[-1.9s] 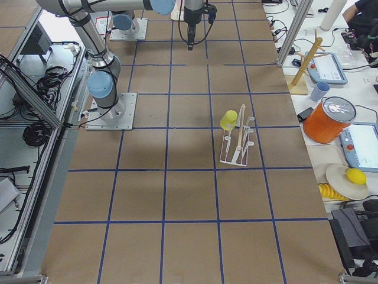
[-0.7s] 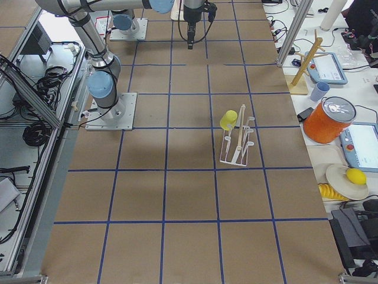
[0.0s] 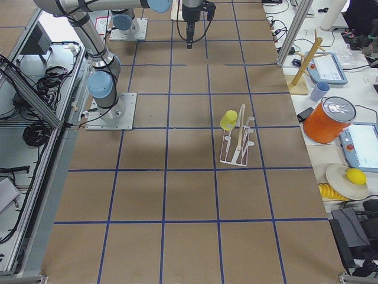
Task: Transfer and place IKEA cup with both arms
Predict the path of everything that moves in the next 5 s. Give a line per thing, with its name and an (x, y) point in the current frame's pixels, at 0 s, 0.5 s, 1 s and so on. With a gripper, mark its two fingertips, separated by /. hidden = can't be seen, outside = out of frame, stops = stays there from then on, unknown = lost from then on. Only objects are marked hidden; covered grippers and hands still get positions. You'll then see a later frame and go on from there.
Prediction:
robot's left gripper: outside outside outside outside outside outside outside outside outside stops
robot's right gripper: (191, 37)/(190, 49) (191, 37)/(190, 49) (191, 37)/(190, 49) (192, 38)/(191, 50) (192, 39)/(191, 51) (196, 47)/(194, 60) (210, 71)/(208, 85) (224, 90)/(223, 104) (232, 102)/(231, 117) (233, 106)/(231, 120) (232, 107)/(230, 121)

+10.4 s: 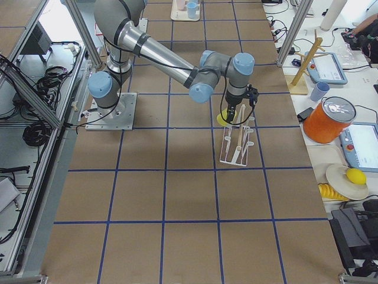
yellow cup: (226, 117) (226, 112) (223, 102) (220, 90) (214, 63) hidden hidden hidden hidden hidden hidden
robot's left gripper: outside outside outside outside outside outside (204, 0)/outside outside outside outside outside
robot's right gripper: (229, 112)/(228, 122) (229, 107)/(228, 117) (228, 99)/(227, 110) (223, 86)/(222, 97) (218, 58)/(217, 70) (217, 18)/(212, 32) outside/(210, 6) outside/(210, 4) outside/(208, 4) outside outside

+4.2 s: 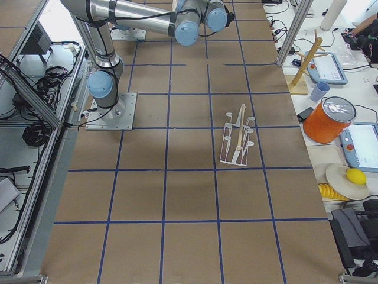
robot's right gripper: outside/(209, 2) outside outside outside outside outside outside outside (225, 8)/(208, 18) (210, 29)/(196, 40) (200, 41)/(188, 52)

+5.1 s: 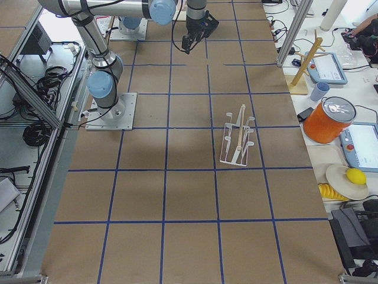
yellow cup: hidden hidden (176, 2) (176, 5) (176, 8) (177, 10) stops
robot's left gripper: outside (185, 2)/(185, 2) (178, 7)/(177, 7) (177, 13)/(177, 13) (176, 15)/(176, 15) (177, 15)/(177, 16) (182, 5)/(180, 11) outside outside outside outside
robot's right gripper: (198, 42)/(188, 53) (197, 49)/(191, 60) (193, 43)/(187, 55) (192, 38)/(187, 49) stops

